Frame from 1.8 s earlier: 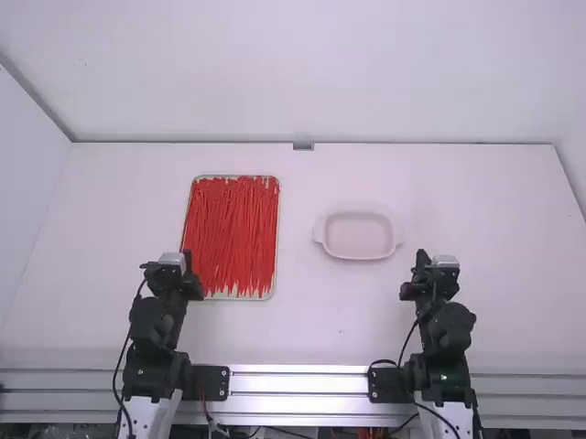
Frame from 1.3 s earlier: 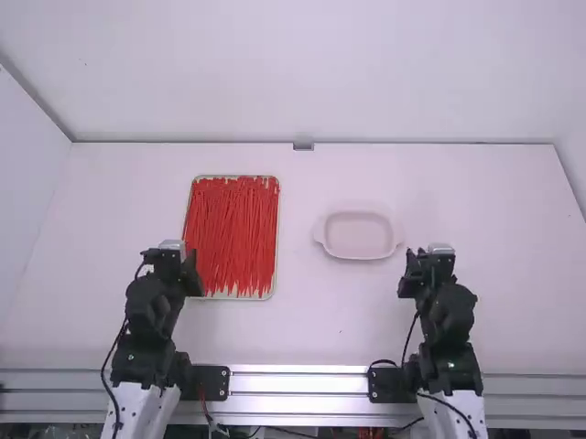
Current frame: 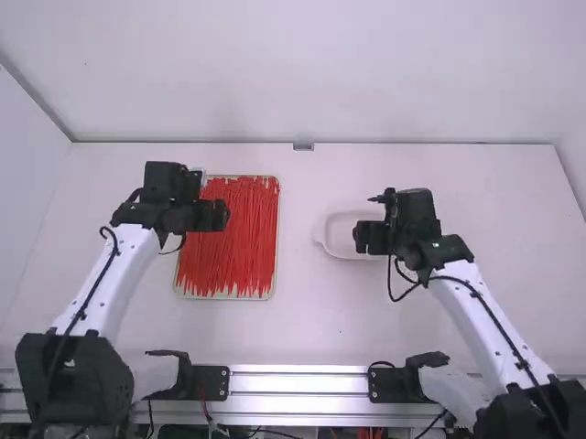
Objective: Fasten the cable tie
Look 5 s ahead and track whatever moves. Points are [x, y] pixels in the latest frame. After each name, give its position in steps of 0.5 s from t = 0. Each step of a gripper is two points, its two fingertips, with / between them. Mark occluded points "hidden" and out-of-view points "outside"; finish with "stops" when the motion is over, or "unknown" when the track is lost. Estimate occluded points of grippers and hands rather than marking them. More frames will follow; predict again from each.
robot's left gripper: [195, 215]/[229, 214] [195, 200]/[231, 198] [213, 177]/[249, 177] [243, 179]/[273, 181] [260, 187]/[275, 188] [262, 194]/[271, 194] [262, 197]/[270, 197] [263, 199]/[270, 200] stops
robot's right gripper: [353, 232]/[388, 230] [338, 235]/[374, 231] stops

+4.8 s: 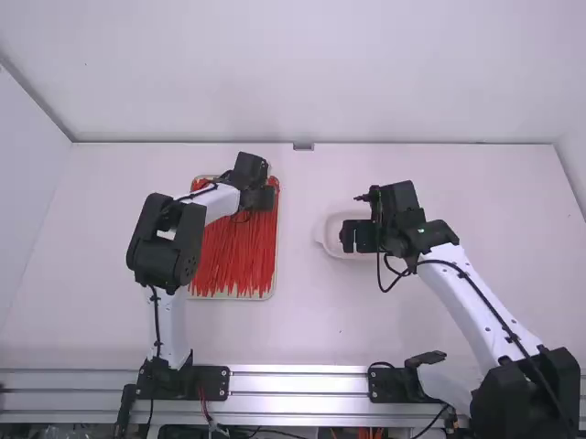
red cable tie: [250, 234] [250, 234] [250, 232] [230, 214] [209, 196] [211, 222] [237, 211] [265, 207] [281, 205] [291, 199] [299, 197]
robot's left gripper: [266, 200]/[271, 200] [268, 200]/[269, 200] [267, 199]/[268, 199] [251, 158]/[252, 158] [203, 119]/[204, 119] [196, 156]/[197, 156] [224, 155]/[225, 155] [265, 155]/[266, 155] [270, 152]/[271, 152] [269, 151]/[270, 151] [254, 143]/[281, 155]
robot's right gripper: [340, 235]/[377, 233] [340, 235]/[377, 233] [340, 235]/[377, 233] [340, 233]/[376, 230] [334, 217]/[370, 213] [316, 205]/[348, 196] [293, 206]/[314, 186] [260, 206]/[288, 181] [262, 187]/[290, 168] [276, 175]/[276, 175] [282, 171]/[282, 171]

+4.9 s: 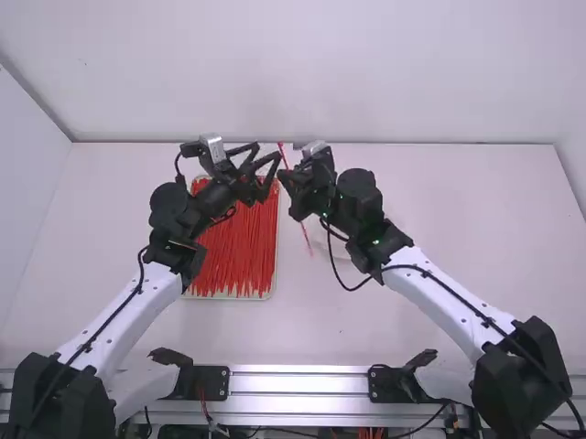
red cable tie: [296, 198] [312, 192] [324, 186] [319, 179] [317, 170] [320, 165] [319, 168] [303, 158] [287, 147] [290, 155] [293, 165]
robot's left gripper: [258, 145]/[279, 155] [244, 135]/[271, 156] [278, 110]/[281, 156] [319, 122]/[308, 161] [324, 126]/[321, 137] [322, 130]/[322, 130] [321, 123]/[321, 123] [300, 103]/[300, 103] [280, 93]/[280, 93] [285, 97]/[285, 97] [289, 106]/[289, 106]
robot's right gripper: [279, 172]/[279, 172] [305, 163]/[305, 163] [299, 173]/[299, 173] [302, 161]/[302, 161] [298, 155]/[298, 155] [300, 150]/[300, 150] [302, 168]/[317, 124] [302, 192]/[314, 135] [303, 212]/[307, 153] [319, 229]/[317, 179] [323, 238]/[324, 204]

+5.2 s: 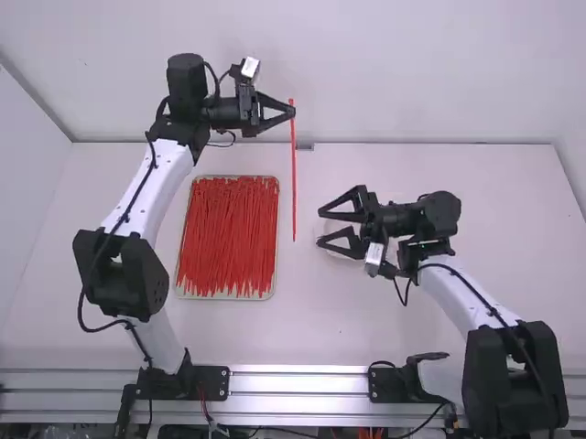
red cable tie: [294, 169] [299, 181] [303, 190] [305, 187] [306, 187] [306, 186] [307, 184] [308, 181] [308, 167] [308, 145] [304, 148]
robot's left gripper: [295, 112]/[295, 112] [307, 133]/[307, 133] [307, 132]/[307, 132] [307, 131]/[307, 131] [308, 132]/[308, 132] [308, 132]/[308, 132] [308, 132]/[308, 132] [308, 132]/[308, 132] [310, 121]/[310, 121] [310, 112]/[310, 112] [310, 114]/[310, 114]
robot's right gripper: [318, 242]/[320, 215] [304, 237]/[307, 224] [298, 229]/[300, 224] [299, 223]/[299, 223] [299, 220]/[299, 219] [299, 219]/[299, 219] [301, 218]/[301, 218] [303, 210]/[303, 210] [305, 193]/[305, 193] [300, 161]/[300, 161] [292, 172]/[292, 172]

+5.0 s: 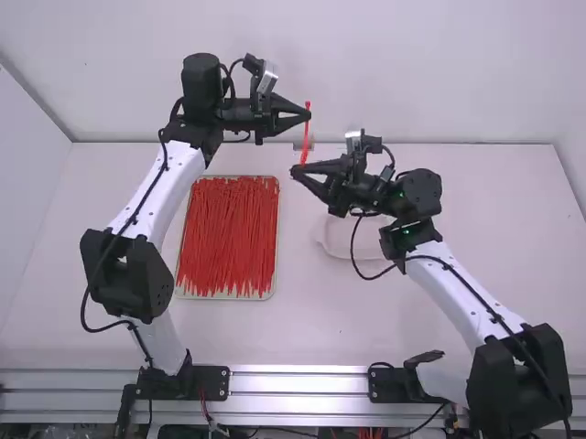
red cable tie: [304, 148] [304, 154] [302, 162] [303, 164] [304, 162] [306, 162] [307, 162] [308, 163] [312, 163] [316, 165] [319, 166]
robot's left gripper: [310, 114]/[310, 114] [309, 122]/[309, 122] [311, 130]/[311, 130] [311, 139]/[311, 139] [312, 140]/[312, 140] [315, 142]/[315, 142] [317, 143]/[317, 143] [317, 144]/[317, 144] [318, 145]/[318, 145] [327, 150]/[327, 150] [326, 156]/[326, 156]
robot's right gripper: [292, 172]/[292, 172] [296, 179]/[296, 179] [291, 183]/[291, 183] [293, 177]/[293, 177] [294, 173]/[294, 173] [295, 169]/[295, 169] [295, 169]/[295, 169] [300, 166]/[300, 166] [304, 165]/[304, 165] [307, 160]/[307, 160] [312, 162]/[312, 162]

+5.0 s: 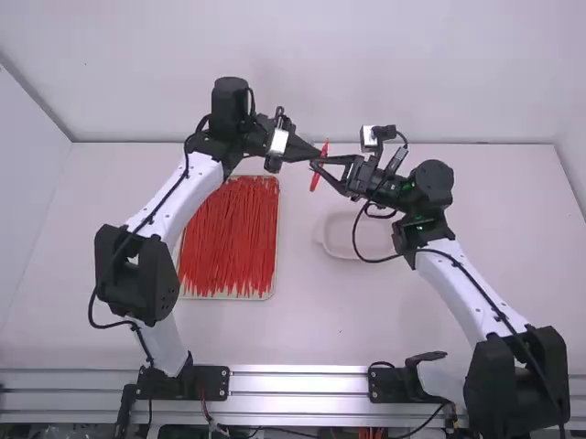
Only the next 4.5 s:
robot's left gripper: [326, 156]/[326, 156] [327, 155]/[327, 155] [328, 155]/[328, 155] [329, 161]/[329, 161] [328, 166]/[328, 166] [327, 164]/[327, 164] [326, 164]/[326, 164] [319, 162]/[319, 162] [325, 169]/[325, 169] [326, 172]/[326, 172]
robot's right gripper: [312, 162]/[312, 162] [313, 164]/[313, 164] [315, 164]/[315, 164] [319, 165]/[319, 165] [319, 165]/[319, 165] [317, 166]/[317, 166] [317, 165]/[317, 166] [324, 161]/[324, 164] [326, 155]/[326, 158] [325, 157]/[325, 157]

